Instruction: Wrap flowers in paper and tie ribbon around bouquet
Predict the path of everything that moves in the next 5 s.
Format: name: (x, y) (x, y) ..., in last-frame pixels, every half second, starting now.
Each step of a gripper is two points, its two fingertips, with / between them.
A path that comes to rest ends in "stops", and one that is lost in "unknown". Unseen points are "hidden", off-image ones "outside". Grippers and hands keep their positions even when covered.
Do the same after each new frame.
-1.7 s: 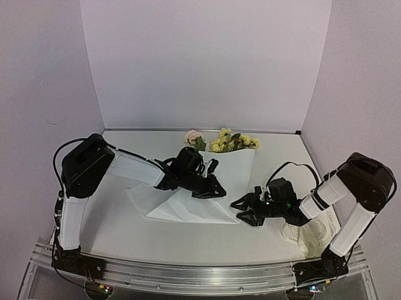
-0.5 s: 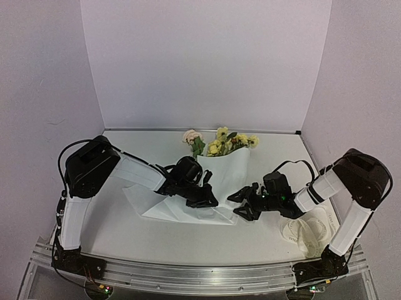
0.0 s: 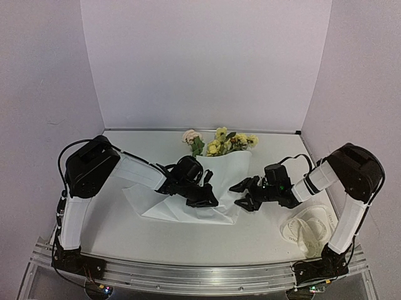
white wrapping paper: (198, 191) (197, 191) (197, 191) (197, 191) (197, 191) (197, 191) (197, 189) (199, 183) (202, 177) stops
yellow flowers: (229, 146) (228, 146) (228, 146) (228, 146) (228, 146) (228, 146) (229, 146) (233, 143) stops
left gripper: (217, 206)/(218, 203) (216, 206)/(218, 203) (216, 206)/(217, 203) (216, 206)/(217, 203) (215, 206)/(216, 203) (215, 206)/(216, 203) (214, 205)/(216, 202) (213, 203)/(215, 201) (211, 199)/(213, 196) (207, 187)/(209, 185) (204, 178)/(205, 176)
right gripper: (229, 189)/(234, 202) (237, 171)/(242, 185) (243, 156)/(247, 170) (247, 150)/(250, 162) (241, 153)/(244, 162) (238, 160)/(240, 168) (244, 161)/(245, 169) (249, 157)/(250, 166) (250, 154)/(253, 165) (242, 157)/(249, 169) (235, 161)/(246, 173)

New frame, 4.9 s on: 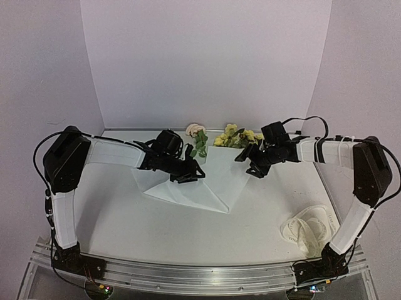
white wrapping paper: (200, 177) (202, 177) (203, 177) (202, 177) (202, 178) (201, 178) (199, 183) (196, 192) (197, 196) stops
pink rose: (199, 141) (199, 141) (199, 141) (199, 141) (199, 141) (199, 141) (199, 143) (200, 146) stops
yellow flowers: (236, 142) (236, 142) (236, 142) (236, 142) (236, 143) (236, 143) (235, 146) (234, 150) stops
left gripper: (204, 178)/(206, 175) (203, 182)/(204, 179) (202, 186)/(203, 184) (199, 186)/(201, 183) (197, 183)/(198, 181) (194, 180)/(195, 178) (175, 191)/(178, 187) (144, 211)/(152, 203) (136, 218)/(144, 210) (139, 219)/(146, 212) (140, 219)/(145, 213)
right gripper: (235, 160)/(246, 172) (236, 170)/(248, 180) (237, 180)/(251, 188) (233, 188)/(246, 195) (225, 194)/(236, 200) (217, 201)/(227, 206) (216, 209)/(223, 214) (217, 219)/(223, 223) (219, 224)/(225, 227) (220, 226)/(226, 228) (217, 223)/(221, 226)

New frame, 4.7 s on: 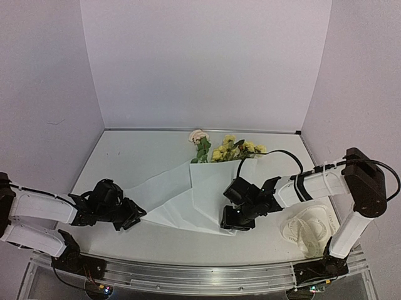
left gripper: (140, 220)/(147, 213) (140, 218)/(145, 212) (140, 216)/(143, 212) (141, 212)/(142, 210) (146, 206)/(147, 204) (150, 202)/(151, 199) (146, 204)/(147, 202) (146, 202)/(147, 199) (145, 201)/(146, 198) (152, 204)/(153, 201) (168, 199)/(169, 196)
right gripper: (221, 226)/(226, 229) (214, 221)/(218, 224) (207, 216)/(210, 220) (201, 213)/(203, 217) (195, 219)/(198, 222) (190, 223)/(194, 226) (185, 223)/(189, 226) (174, 229)/(178, 232) (173, 228)/(176, 231) (173, 225)/(177, 228) (214, 224)/(217, 226)

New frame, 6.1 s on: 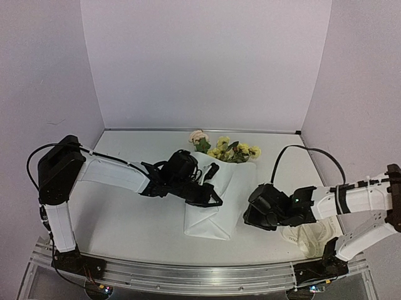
white wrapping paper: (218, 196) (218, 196) (218, 196) (218, 196) (217, 196) (216, 196) (215, 197) (213, 196) (209, 194) (205, 195) (201, 196)
left gripper: (221, 205)/(222, 202) (225, 209)/(226, 207) (223, 206)/(225, 204) (221, 203)/(223, 200) (208, 202)/(211, 199) (196, 197)/(201, 193) (193, 181)/(198, 177) (175, 175)/(184, 167) (156, 171)/(166, 161) (153, 183)/(160, 174) (149, 195)/(154, 188)
right gripper: (243, 218)/(246, 223) (235, 191)/(248, 201) (233, 189)/(243, 196) (231, 188)/(236, 192) (230, 189)/(233, 192) (227, 188)/(230, 190) (223, 183)/(226, 186) (219, 182)/(222, 185) (200, 172)/(204, 175) (187, 168)/(198, 173) (175, 163)/(191, 172)

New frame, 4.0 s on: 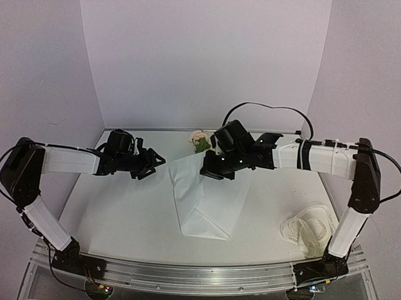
white wrapping paper: (209, 194) (205, 195) (201, 196) (199, 197) (199, 197) (204, 197) (209, 197) (212, 197) (214, 197) stops
left gripper: (156, 171)/(166, 161) (153, 183)/(160, 174) (149, 195)/(154, 188) (147, 200)/(152, 194) (147, 199)/(152, 193) (157, 202)/(162, 197) (169, 200)/(174, 195) (183, 199)/(186, 195) (187, 197)/(191, 193) (189, 195)/(193, 191) (190, 194)/(194, 190)
right gripper: (200, 172)/(204, 175) (187, 168)/(198, 173) (175, 163)/(191, 172) (175, 166)/(182, 171) (178, 187)/(182, 190) (177, 193)/(180, 197) (181, 187)/(183, 190) (215, 186)/(219, 189) (222, 191)/(232, 197) (221, 197)/(236, 204) (222, 200)/(235, 209)

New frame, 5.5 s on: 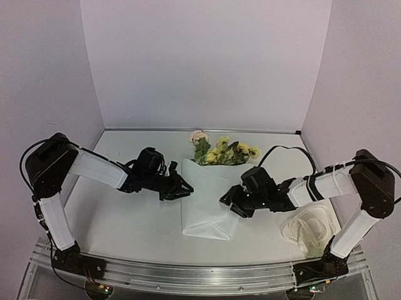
left gripper: (190, 194)/(194, 190) (190, 195)/(194, 191) (192, 200)/(196, 197) (196, 208)/(200, 205) (199, 215)/(203, 212) (200, 216)/(204, 213) (201, 217)/(205, 214) (203, 217)/(207, 214) (205, 217)/(209, 214) (213, 220)/(217, 217) (215, 219)/(219, 216)
right gripper: (219, 200)/(231, 209) (226, 199)/(229, 202) (235, 203)/(239, 205) (239, 204)/(242, 208) (237, 207)/(240, 211) (232, 214)/(238, 220) (228, 221)/(239, 227) (226, 222)/(234, 227) (225, 222)/(229, 227) (225, 223)/(228, 226) (225, 217)/(229, 222)

